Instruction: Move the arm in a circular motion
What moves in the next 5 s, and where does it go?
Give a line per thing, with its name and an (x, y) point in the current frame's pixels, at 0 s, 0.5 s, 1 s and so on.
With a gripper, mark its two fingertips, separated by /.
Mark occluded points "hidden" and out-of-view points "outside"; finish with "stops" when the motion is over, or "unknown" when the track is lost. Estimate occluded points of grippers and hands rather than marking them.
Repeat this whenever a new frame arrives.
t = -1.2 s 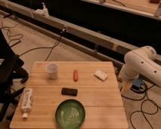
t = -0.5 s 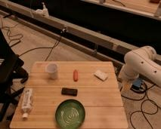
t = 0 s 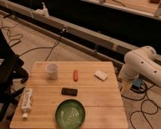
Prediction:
robot's right gripper: (124, 91)/(120, 77) (124, 92)/(120, 77) (122, 84)/(120, 76) (114, 72)/(114, 71) (100, 70)/(100, 69) (91, 81)/(90, 81) (107, 87)/(107, 86) (122, 78)/(122, 77) (106, 72)/(106, 71) (96, 82)/(96, 81) (110, 89)/(109, 88)

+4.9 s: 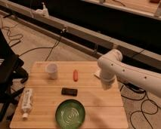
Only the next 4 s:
robot's right gripper: (105, 89)/(105, 88) (123, 81)/(123, 80) (115, 72)/(115, 71) (97, 71)/(97, 71) (89, 82)/(89, 81) (107, 88)/(107, 87) (122, 77)/(122, 76) (106, 69)/(106, 68) (101, 78)/(100, 77)

